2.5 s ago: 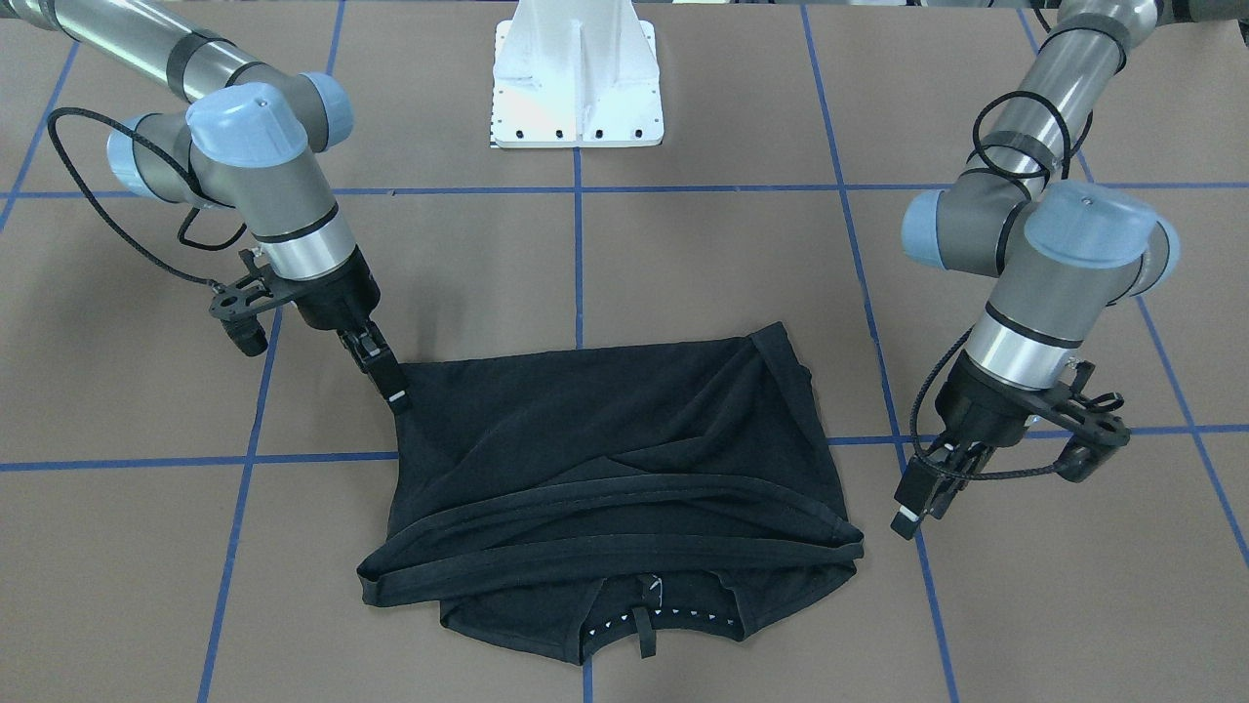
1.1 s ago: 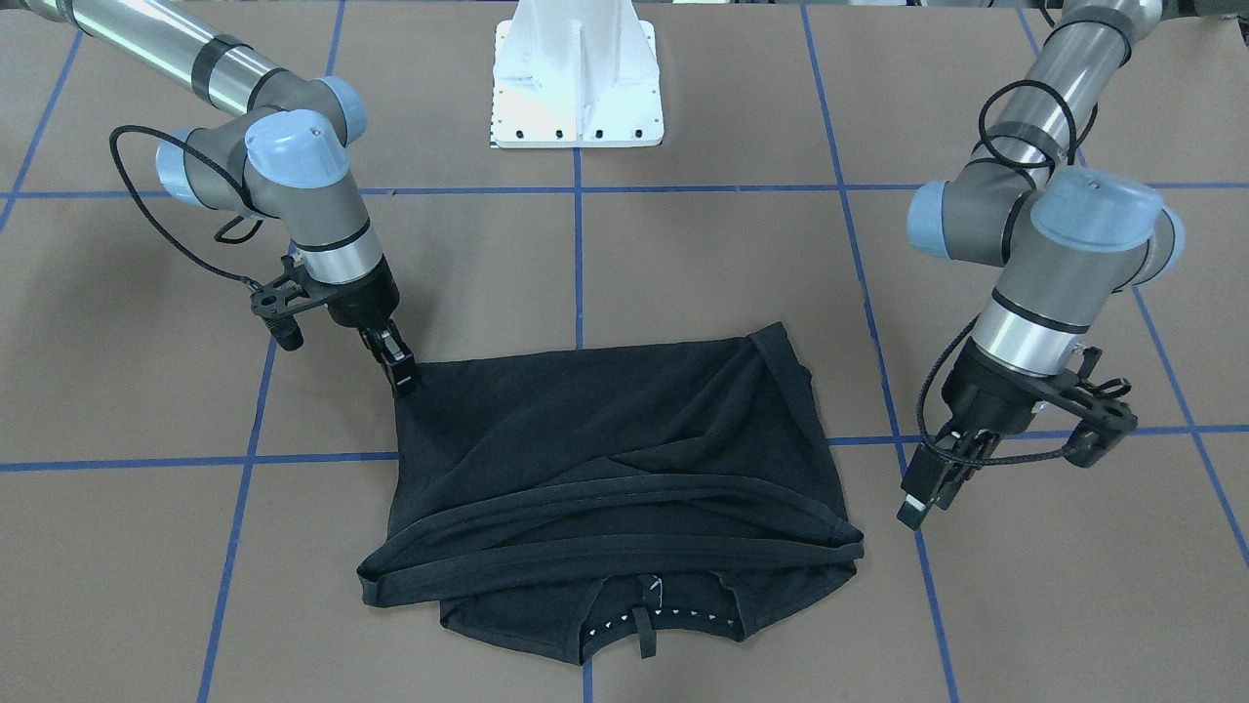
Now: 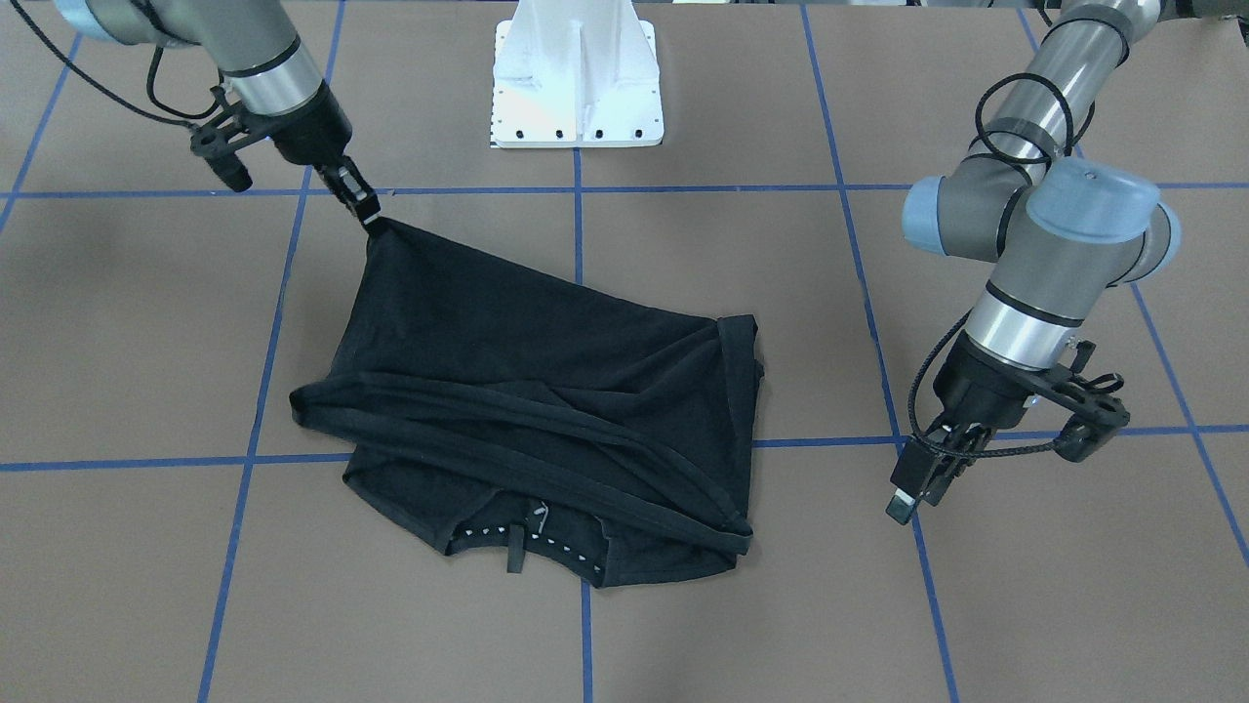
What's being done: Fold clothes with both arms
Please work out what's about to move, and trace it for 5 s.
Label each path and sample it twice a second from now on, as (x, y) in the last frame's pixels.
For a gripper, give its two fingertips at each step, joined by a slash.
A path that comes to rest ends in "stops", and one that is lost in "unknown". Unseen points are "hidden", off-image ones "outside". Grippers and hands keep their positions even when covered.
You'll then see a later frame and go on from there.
black T-shirt: (535, 410) (542, 375) (550, 341) (554, 322) (554, 322) (554, 322) (554, 323) (561, 335) (594, 384) (609, 406) (609, 406)
robot's left gripper: (925, 503)/(895, 519) (916, 496)/(886, 511) (881, 445)/(851, 459) (818, 355)/(783, 368) (782, 324)/(747, 336) (771, 335)/(739, 344) (757, 350)/(748, 352) (774, 397)/(773, 397) (763, 519)/(760, 520) (810, 537)/(757, 542) (885, 427)/(816, 426)
robot's right gripper: (377, 240)/(376, 238) (495, 96)/(492, 94) (515, 111)/(482, 87) (474, 198)/(443, 164) (459, 266)/(427, 228) (456, 272)/(425, 234) (454, 273)/(423, 234) (452, 274)/(421, 235) (454, 272)/(423, 234) (492, 264)/(457, 230) (572, 251)/(519, 233)

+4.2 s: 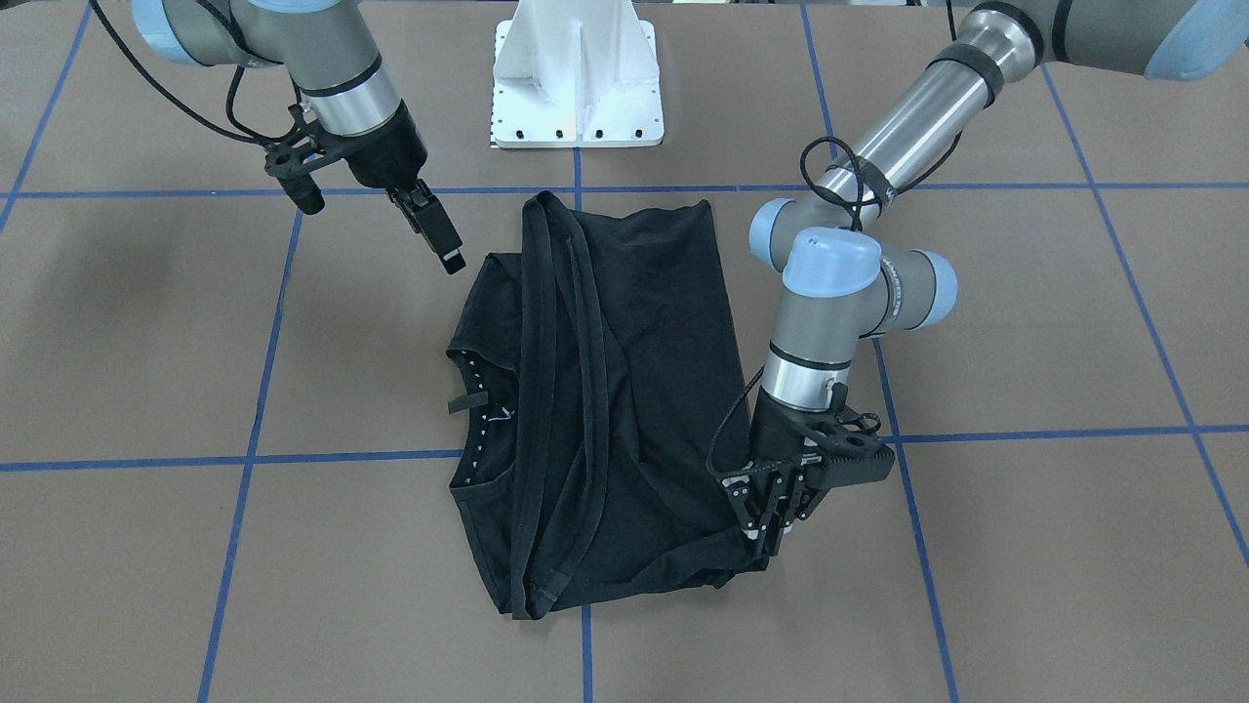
robot's left gripper: (771, 560)/(748, 563) (853, 477)/(785, 479) (897, 409)/(829, 408) stops
robot's right gripper: (460, 270)/(429, 232) (534, 263)/(494, 235) (588, 232)/(529, 230) (584, 222)/(556, 232) (589, 231)/(565, 240) (588, 239)/(568, 246) (570, 240)/(569, 240) (517, 229)/(516, 229) (481, 235)/(481, 235) (503, 235)/(473, 240) (520, 246)/(487, 242)

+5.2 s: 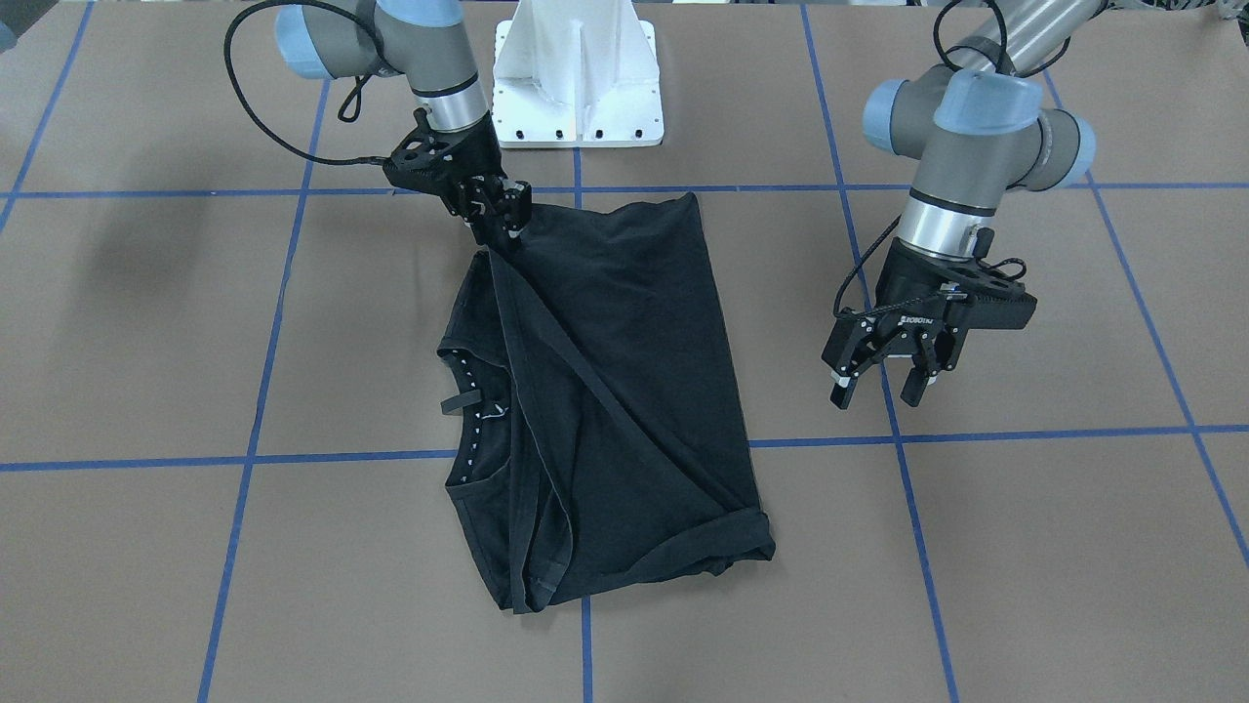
robot's left gripper: (905, 406)/(839, 407) (904, 404)/(838, 405) (904, 403)/(838, 404) (906, 403)/(841, 404) (909, 402)/(844, 404) (910, 402)/(844, 404) (909, 402)/(844, 404) (892, 393)/(832, 397) (771, 287)/(735, 291) (719, 222)/(693, 232) (693, 192)/(670, 202)
robot's right gripper: (515, 251)/(485, 244) (495, 257)/(469, 246) (503, 247)/(477, 237) (499, 252)/(476, 243) (492, 263)/(471, 255) (498, 262)/(476, 254) (494, 258)/(493, 258) (488, 243)/(487, 243) (477, 227)/(476, 227) stops

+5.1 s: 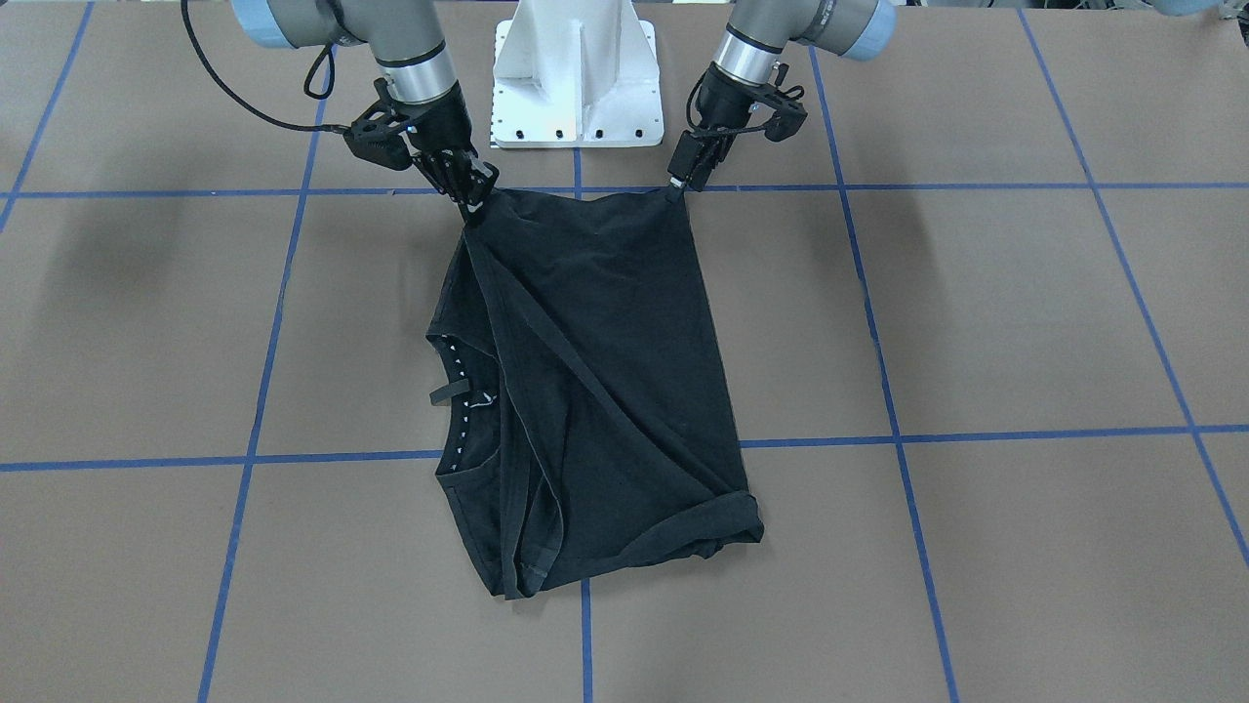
black T-shirt: (589, 387) (589, 387) (589, 387) (589, 385) (589, 380) (585, 320) (586, 317) (591, 346) (596, 369) (601, 392) (606, 414)
robot's left gripper: (691, 190)/(668, 200) (685, 186)/(665, 195) (679, 187)/(662, 194) (670, 192)/(669, 193) (665, 174)/(664, 174) (657, 91)/(656, 91) (674, 112)/(674, 112) (701, 203)/(700, 203) (736, 344)/(735, 344) (807, 499)/(789, 512) (833, 499)/(795, 527)
robot's right gripper: (476, 225)/(476, 224) (476, 224)/(476, 224) (476, 224)/(476, 224) (475, 225)/(474, 224) (474, 223)/(473, 223) (460, 185)/(459, 185) (469, 213)/(468, 213) (474, 295)/(473, 294) (488, 369)/(487, 368) (504, 513)/(488, 501) (494, 552)/(437, 510)

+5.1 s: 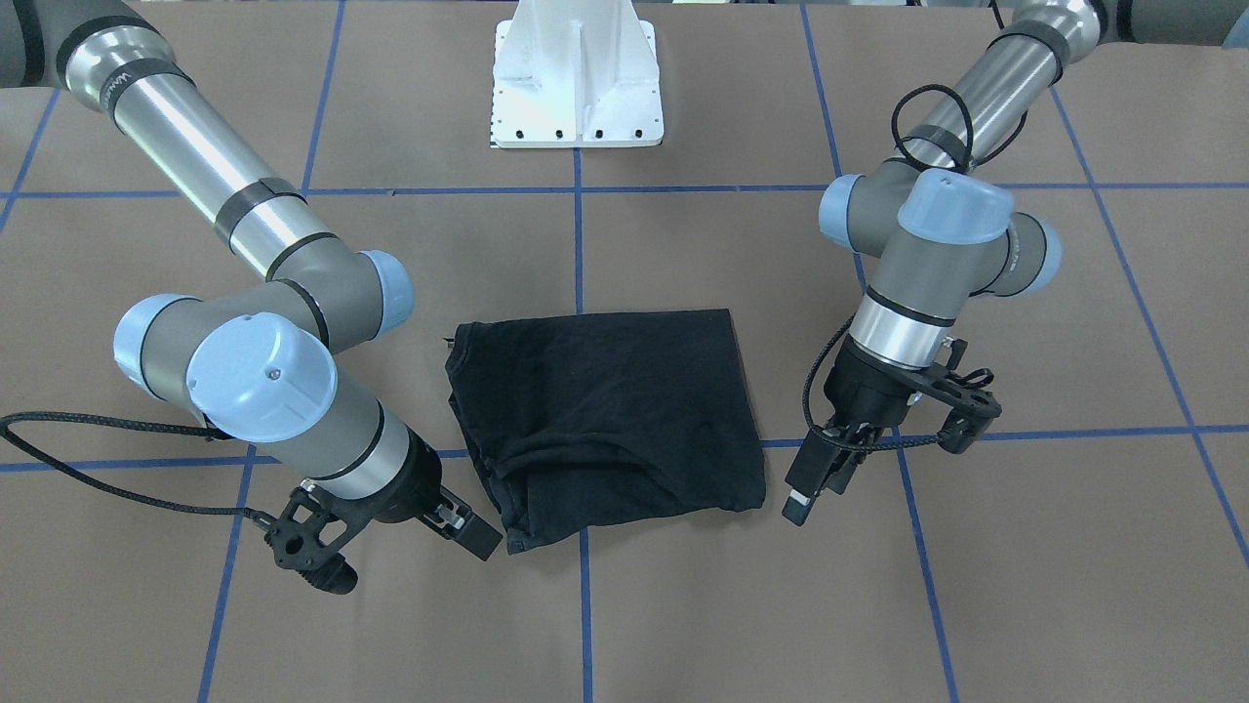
robot's left gripper: (832, 492)/(792, 519) (907, 399)/(848, 393) (1100, 358)/(1020, 331) outside/(1216, 281) outside outside outside outside outside stops
robot's right gripper: (491, 549)/(433, 507) (370, 518)/(309, 490) (207, 446)/(117, 443) (56, 351)/outside outside outside outside outside stops

